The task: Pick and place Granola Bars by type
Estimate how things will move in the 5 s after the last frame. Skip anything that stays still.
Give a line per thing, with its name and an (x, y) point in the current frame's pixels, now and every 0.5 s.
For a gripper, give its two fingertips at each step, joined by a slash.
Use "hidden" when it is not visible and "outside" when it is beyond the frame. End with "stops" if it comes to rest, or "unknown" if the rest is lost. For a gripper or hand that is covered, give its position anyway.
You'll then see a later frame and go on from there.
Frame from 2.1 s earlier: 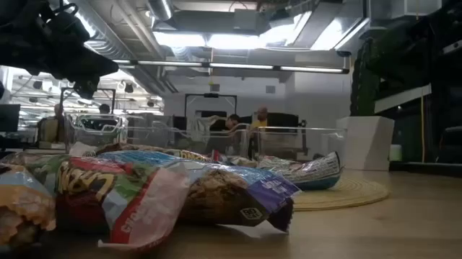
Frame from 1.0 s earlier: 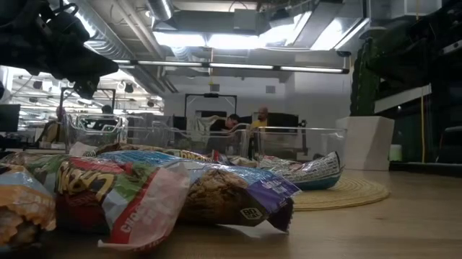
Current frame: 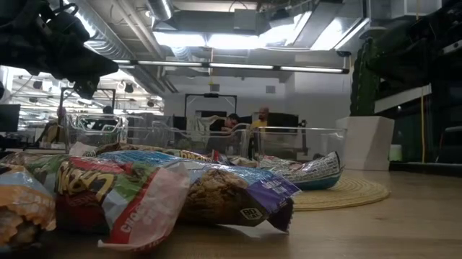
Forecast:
robot's left gripper: (118, 69)/(117, 68) (118, 69)/(117, 68) (118, 69)/(117, 68) (118, 69)/(117, 68) (124, 73)/(123, 72) (126, 77)/(126, 76) (126, 77)/(126, 76) (127, 72)/(126, 71) outside outside outside
robot's right gripper: (367, 65)/(365, 67) (367, 65)/(365, 67) (367, 64)/(364, 66) (367, 64)/(364, 66) (367, 63)/(364, 65) (367, 63)/(364, 66) (367, 65)/(365, 67) (367, 64)/(364, 66) outside outside outside

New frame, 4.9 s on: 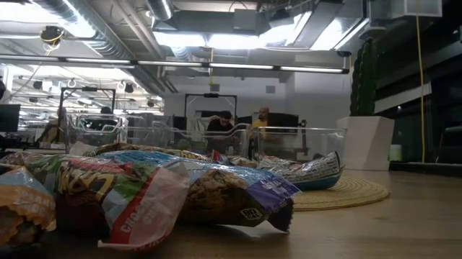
white and red granola bar: (282, 165) (282, 165) (282, 165) (282, 165) (282, 165) (282, 165) (281, 166) (282, 159) (289, 122) (300, 72) (312, 22)
robot's right gripper: outside outside (295, 34)/(294, 61) (271, 92)/(286, 117) (268, 135)/(289, 152) (257, 157)/(274, 162) (264, 160)/(274, 162) (264, 160)/(264, 160) (279, 113)/(280, 114) (289, 65)/(289, 65) (303, 19)/(303, 20)

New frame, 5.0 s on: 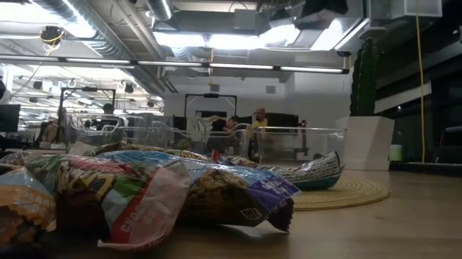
white and red granola bar: (312, 22) (316, 29) (303, 68) (301, 107) (300, 125) (298, 135) (297, 137) (290, 160) stops
robot's right gripper: (303, 19)/(303, 20) (311, 23)/(311, 24) (297, 60)/(297, 60) (294, 107)/(294, 107) (293, 116)/(293, 116) (292, 124)/(292, 124) (290, 125)/(291, 125) (289, 125)/(291, 125) (282, 109)/(285, 110) (276, 40)/(275, 44) outside/(295, 2)

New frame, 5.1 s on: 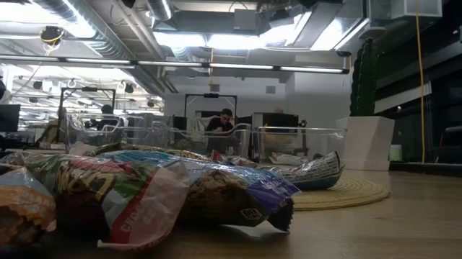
teal and white granola bar: (300, 175) (300, 175) (300, 175) (300, 175) (300, 175) (298, 175) (296, 158) (300, 98) (292, 47) (274, 50) (266, 50)
round woven placemat: (253, 190) (253, 190) (253, 190) (253, 190) (252, 190) (251, 189) (253, 189) (265, 191) stops
robot's left gripper: outside outside (158, 1)/outside (153, 8)/(152, 7) stops
robot's right gripper: outside/(301, 2) (341, 11)/(330, 22) (339, 46)/(328, 56) (312, 70)/(301, 93) (320, 145)/(307, 153) (323, 192)/(309, 187) (319, 191)/(310, 187) (330, 80)/(329, 82) (314, 63)/(314, 64) (281, 70)/(280, 71) (283, 63)/(283, 63)

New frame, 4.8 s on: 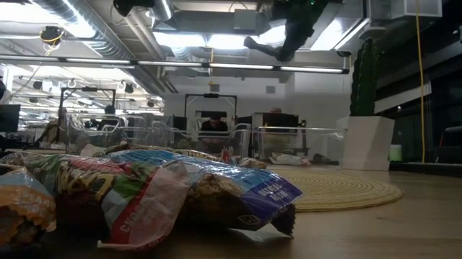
teal and white granola bar: (269, 50) (263, 50) (242, 52) (223, 75) (212, 113) (212, 138) (211, 144) (210, 149) (209, 152) stops
robot's right gripper: (280, 60)/(280, 60) (272, 60)/(272, 61) (250, 61)/(250, 61) (235, 84)/(235, 84) (226, 119)/(226, 120) (225, 140)/(226, 140) (224, 149)/(225, 149) (223, 149)/(225, 150) (224, 148)/(226, 149) (224, 129)/(227, 130) (240, 112)/(242, 114)

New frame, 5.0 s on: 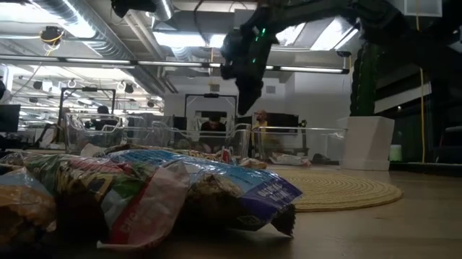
green and gold granola bar: (191, 158) (191, 158) (191, 158) (191, 158) (191, 158) (191, 158) (191, 158) (191, 158) (190, 158) (205, 130) (215, 88)
robot's left gripper: (155, 10)/(155, 9) (154, 8)/(154, 7) (154, 8)/(154, 7) (155, 8)/(155, 7) (163, 20)/(162, 19) (177, 83)/(174, 82) (197, 133)/(177, 137) (204, 157)/(180, 164) (197, 164)/(183, 168) (204, 146)/(201, 147) (229, 71)/(228, 72)
robot's right gripper: (240, 112)/(242, 114) (257, 50)/(257, 55) outside/(289, 7) (293, 61)/(286, 67) (280, 88)/(274, 92) (282, 88)/(276, 93) (282, 89)/(277, 94) (297, 106)/(291, 110) stops

